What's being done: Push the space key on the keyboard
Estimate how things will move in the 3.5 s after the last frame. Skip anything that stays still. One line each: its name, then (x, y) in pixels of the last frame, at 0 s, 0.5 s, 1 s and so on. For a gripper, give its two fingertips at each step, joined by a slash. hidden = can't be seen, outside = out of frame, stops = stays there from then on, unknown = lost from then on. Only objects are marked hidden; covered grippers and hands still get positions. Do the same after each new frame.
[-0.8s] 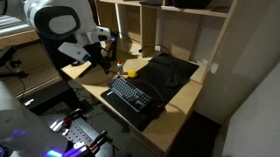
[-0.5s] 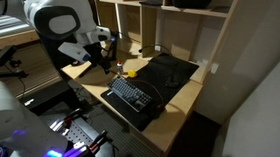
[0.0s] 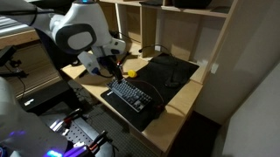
gripper: (121, 82)/(113, 74) (129, 92)/(122, 82) (121, 112)/(114, 101) (120, 116)/(114, 104) (117, 107)/(112, 95) (114, 103)/(109, 91) (113, 95)/(108, 84) (114, 96)/(110, 85)

